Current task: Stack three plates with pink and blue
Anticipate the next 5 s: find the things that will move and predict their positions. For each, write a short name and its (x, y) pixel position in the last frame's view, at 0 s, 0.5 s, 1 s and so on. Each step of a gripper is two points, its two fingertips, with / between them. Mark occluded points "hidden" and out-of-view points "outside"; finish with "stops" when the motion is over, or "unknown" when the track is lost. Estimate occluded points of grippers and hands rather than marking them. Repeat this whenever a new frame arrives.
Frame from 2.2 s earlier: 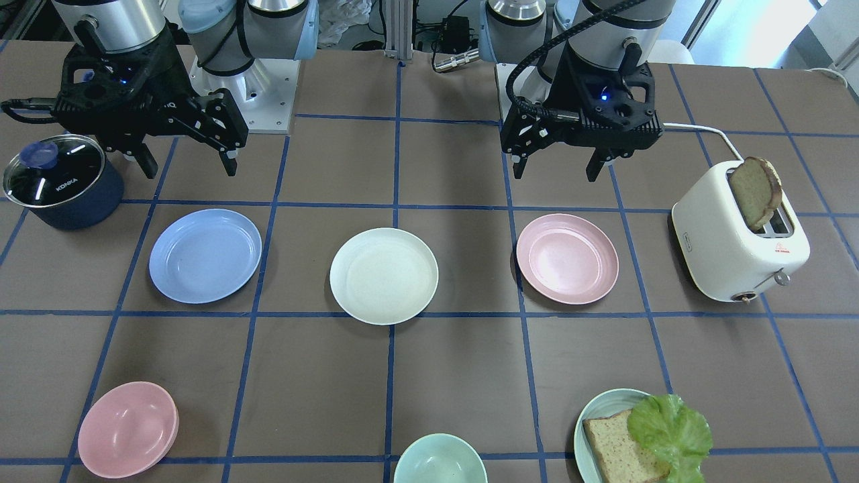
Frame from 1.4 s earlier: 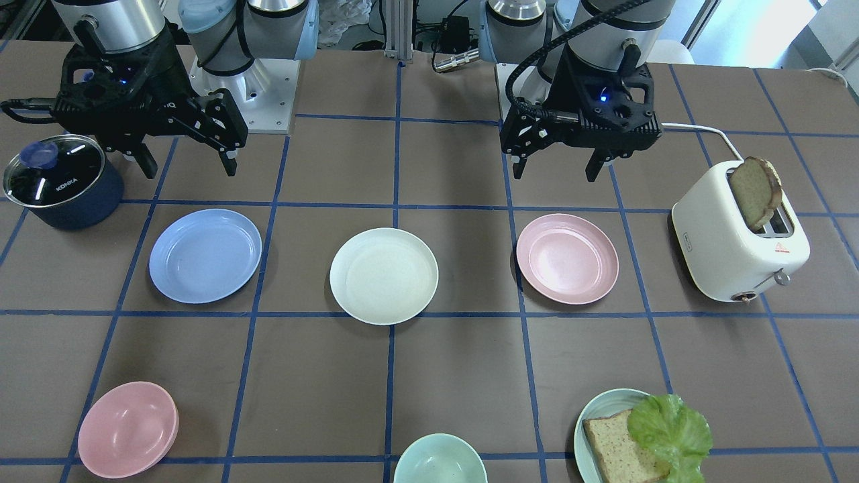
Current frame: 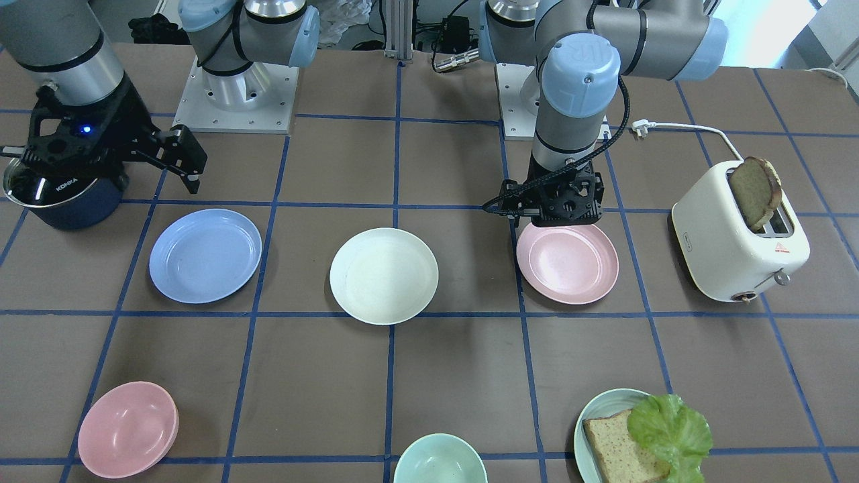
robot's left gripper: (570, 219)/(518, 223) (562, 219)/(512, 224) (551, 220)/(507, 224) (542, 230)/(508, 233) (536, 239)/(510, 242) (533, 249)/(508, 251) (528, 257)/(509, 259) (526, 260)/(510, 261) (522, 262)/(511, 262) (519, 262)/(516, 262) (534, 262)/(532, 262)
robot's right gripper: (198, 190)/(133, 188) (162, 207)/(109, 203) (161, 226)/(113, 227) (167, 247)/(120, 249) (173, 253)/(129, 256) (175, 262)/(132, 263) (173, 260)/(140, 261) (165, 246)/(159, 246) (153, 242)/(153, 242) (144, 237)/(144, 237) (160, 249)/(150, 249)

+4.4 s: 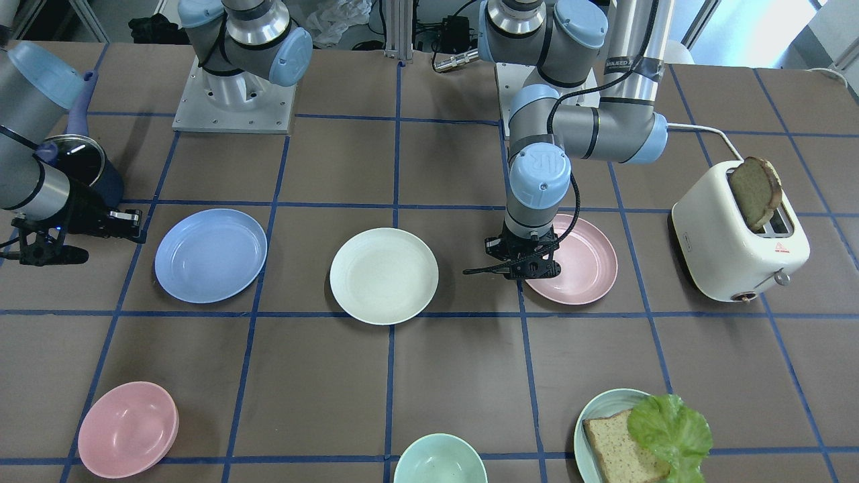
pink plate: (568, 258) (579, 262) (576, 265) (541, 267) (507, 268) (469, 271) (417, 279) (395, 280) (386, 278) stops
blue plate: (211, 255) (211, 255) (210, 256) (206, 259) (203, 262) (196, 264) (178, 264) stops
robot's left gripper: (518, 262)/(516, 262) (530, 262)/(528, 262) (531, 260)/(529, 261) (508, 258)/(505, 258) (467, 261)/(465, 262) (407, 269)/(405, 269) (364, 273)/(361, 273) (342, 273)/(340, 273) (338, 273)/(336, 273) (343, 265)/(341, 265) (342, 267)/(340, 267)
robot's right gripper: (141, 238)/(141, 238) (157, 244)/(148, 245) (165, 249)/(157, 249) (167, 257)/(158, 256) (163, 257)/(161, 257) (149, 259)/(146, 259) (126, 257)/(124, 256) stops

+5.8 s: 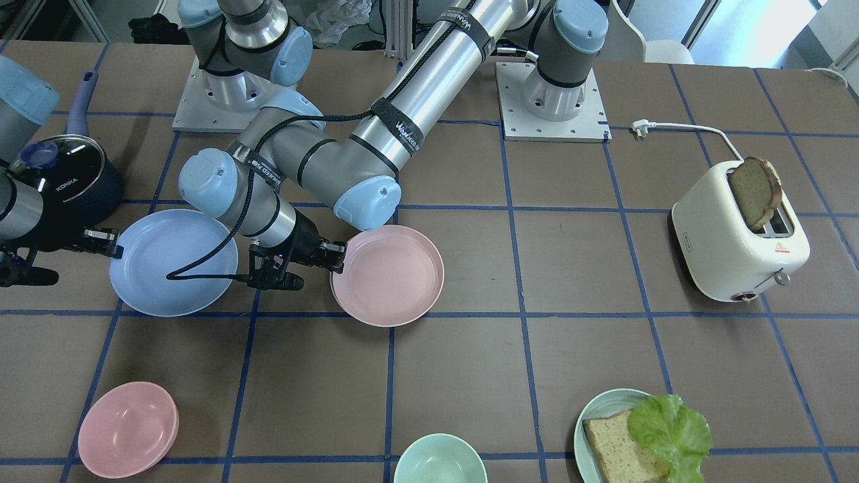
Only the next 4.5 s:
blue plate: (173, 263) (175, 261) (187, 258) (205, 254) (259, 254) (316, 256) (354, 258) (375, 266) (380, 274) (384, 275)
robot's left gripper: (342, 269)/(339, 269) (350, 264)/(320, 264) (352, 251)/(307, 253) (376, 250)/(322, 253) (446, 257)/(382, 258) (522, 261)/(453, 257) (572, 263)/(499, 256) (594, 259)/(520, 251) (598, 245)/(522, 236) (589, 239)/(516, 228)
robot's right gripper: (122, 254)/(120, 254) (123, 253)/(120, 253) (128, 251)/(126, 251) (150, 244)/(148, 244) (208, 243)/(206, 243) (275, 238)/(273, 237) (312, 239)/(310, 239) (329, 249)/(326, 248) (332, 263)/(319, 261) (301, 276)/(248, 268)

